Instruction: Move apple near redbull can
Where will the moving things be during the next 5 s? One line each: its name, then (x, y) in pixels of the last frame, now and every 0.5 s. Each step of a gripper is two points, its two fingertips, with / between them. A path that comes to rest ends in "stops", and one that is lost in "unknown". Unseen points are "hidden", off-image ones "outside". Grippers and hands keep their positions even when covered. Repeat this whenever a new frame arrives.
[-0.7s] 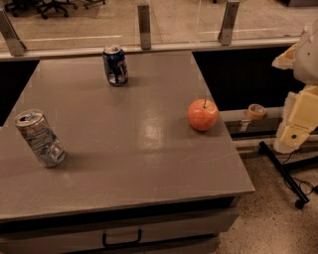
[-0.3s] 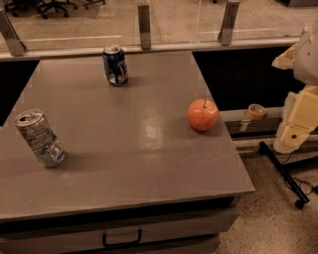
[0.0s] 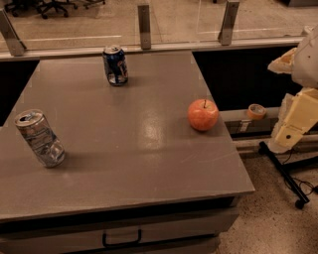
red apple: (203, 115) (203, 115) (203, 115) (203, 115) (203, 115) (203, 115) (203, 115) (200, 114) (193, 113) (157, 110) (141, 113)
robot gripper: (269, 68)/(274, 148) (261, 87)/(259, 153) (252, 90)/(245, 148) (243, 87)/(234, 141) (238, 87)/(226, 141) (227, 89)/(210, 142) (215, 91)/(199, 138) (202, 94)/(189, 132) (189, 98)/(181, 125) (151, 97)/(149, 125) (134, 99)/(133, 128)

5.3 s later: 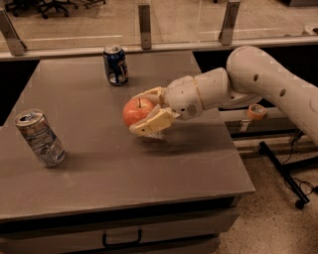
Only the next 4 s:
red apple: (139, 114) (127, 121) (115, 129) (101, 134) (86, 139) (80, 142) (78, 145) stops
robot gripper: (132, 100)/(132, 129) (120, 106)/(118, 137) (109, 115)/(105, 145) (95, 119)/(89, 150) (81, 124)/(74, 155) (75, 127)/(67, 159) (87, 118)/(73, 169) (113, 102)/(91, 172) (152, 86)/(121, 159)

